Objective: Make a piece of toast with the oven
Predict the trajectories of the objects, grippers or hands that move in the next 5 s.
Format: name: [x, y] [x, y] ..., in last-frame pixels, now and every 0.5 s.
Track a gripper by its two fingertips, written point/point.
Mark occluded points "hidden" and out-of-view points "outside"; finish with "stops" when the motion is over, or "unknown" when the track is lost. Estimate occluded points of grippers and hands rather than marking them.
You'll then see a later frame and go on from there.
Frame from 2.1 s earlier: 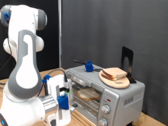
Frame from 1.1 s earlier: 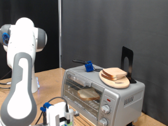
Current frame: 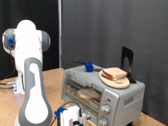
gripper: outside/[89, 120] outside/[97, 118] outside/[101, 115] outside/[102, 115] [102, 125]/[102, 120] [102, 124]/[102, 124] [102, 121]/[102, 121] [101, 121]/[101, 121] [97, 124]/[97, 121] outside/[99, 118] outside/[104, 117]

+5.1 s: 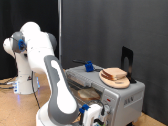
gripper: outside/[104, 117] outside/[105, 116] outside/[106, 121] outside/[105, 125] outside outside/[103, 121] outside/[102, 119] outside/[102, 119] outside/[103, 120] outside/[103, 121] outside/[101, 118]

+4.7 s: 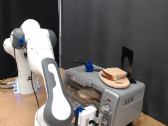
gripper: outside/[102, 119] outside/[101, 117] outside/[101, 117] outside/[102, 118] [101, 124]/[101, 122] [103, 124]/[103, 124] [104, 124]/[104, 124] [104, 123]/[104, 123] [104, 122]/[104, 122] [104, 121]/[104, 121] [104, 120]/[104, 120]

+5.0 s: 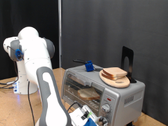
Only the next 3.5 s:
gripper: [104, 120]/[104, 120] [104, 120]/[104, 120] [105, 118]/[105, 118] [110, 119]/[104, 113] [112, 125]/[102, 111] outside/[103, 112] outside/[104, 114] [99, 122]/[91, 108]

